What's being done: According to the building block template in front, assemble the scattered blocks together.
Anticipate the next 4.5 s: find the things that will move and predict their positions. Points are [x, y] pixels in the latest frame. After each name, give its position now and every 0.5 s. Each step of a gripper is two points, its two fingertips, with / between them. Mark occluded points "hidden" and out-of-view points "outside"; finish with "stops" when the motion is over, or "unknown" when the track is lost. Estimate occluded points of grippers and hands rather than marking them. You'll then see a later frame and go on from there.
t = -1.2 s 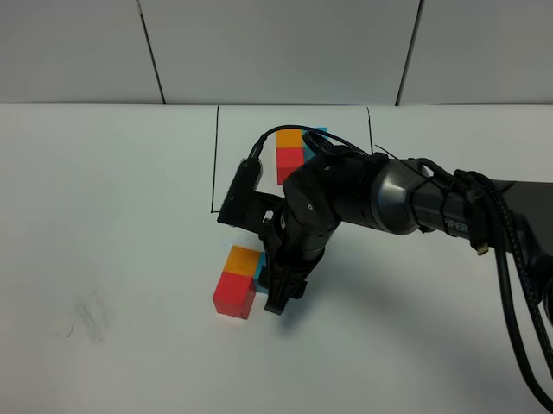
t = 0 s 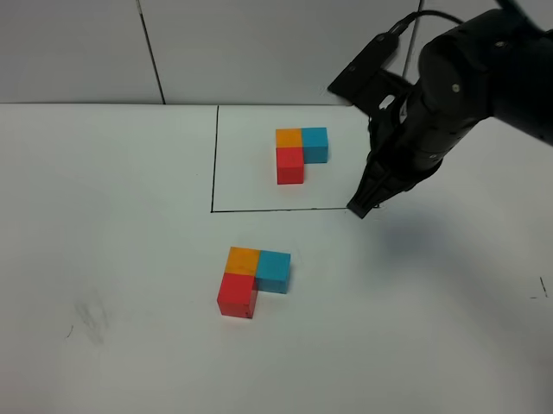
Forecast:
black robot gripper: [357, 215]/[361, 209] [440, 201]/[443, 196] outside outside outside outside outside outside outside outside

